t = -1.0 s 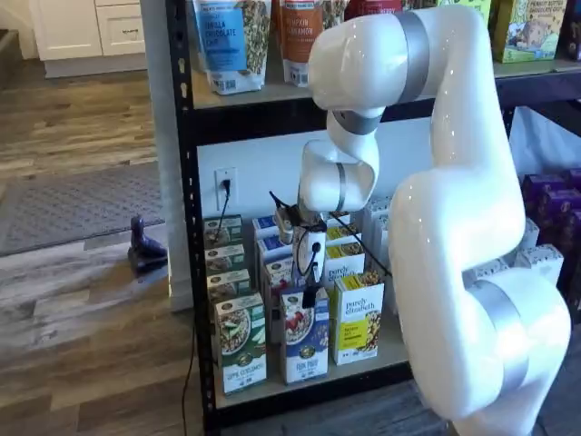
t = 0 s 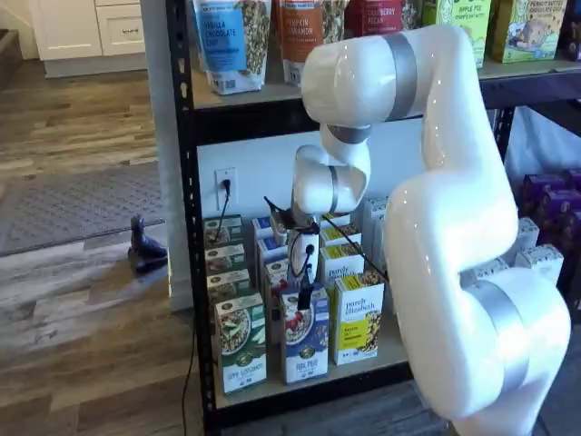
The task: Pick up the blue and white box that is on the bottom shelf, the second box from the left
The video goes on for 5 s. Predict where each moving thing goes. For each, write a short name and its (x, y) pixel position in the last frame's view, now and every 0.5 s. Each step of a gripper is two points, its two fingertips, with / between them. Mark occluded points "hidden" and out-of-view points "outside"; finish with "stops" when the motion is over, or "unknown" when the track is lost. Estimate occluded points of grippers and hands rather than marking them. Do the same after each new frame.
robot gripper: (303, 309)/(297, 287) (300, 310)/(295, 289) (300, 315)/(294, 294) (300, 321)/(295, 299) (301, 326)/(295, 303) (303, 330)/(297, 308) (303, 331)/(298, 312) (302, 330)/(299, 315) stops

